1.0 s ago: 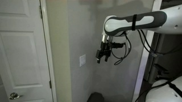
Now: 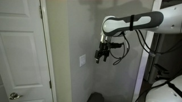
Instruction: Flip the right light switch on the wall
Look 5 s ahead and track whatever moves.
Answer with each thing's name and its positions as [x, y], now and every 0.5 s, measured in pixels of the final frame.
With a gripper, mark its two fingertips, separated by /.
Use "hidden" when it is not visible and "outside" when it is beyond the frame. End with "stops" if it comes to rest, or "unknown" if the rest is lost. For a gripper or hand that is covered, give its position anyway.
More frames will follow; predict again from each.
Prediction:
black two-finger gripper: [97, 63]/[104, 61] [92, 62]/[96, 61] [88, 61]/[90, 60] [87, 61]/[88, 61] [87, 60]/[87, 60] [87, 60]/[87, 60] [86, 60]/[87, 60] [86, 60]/[87, 60] [87, 61]/[88, 60] [88, 62]/[90, 61] [89, 63]/[91, 62]

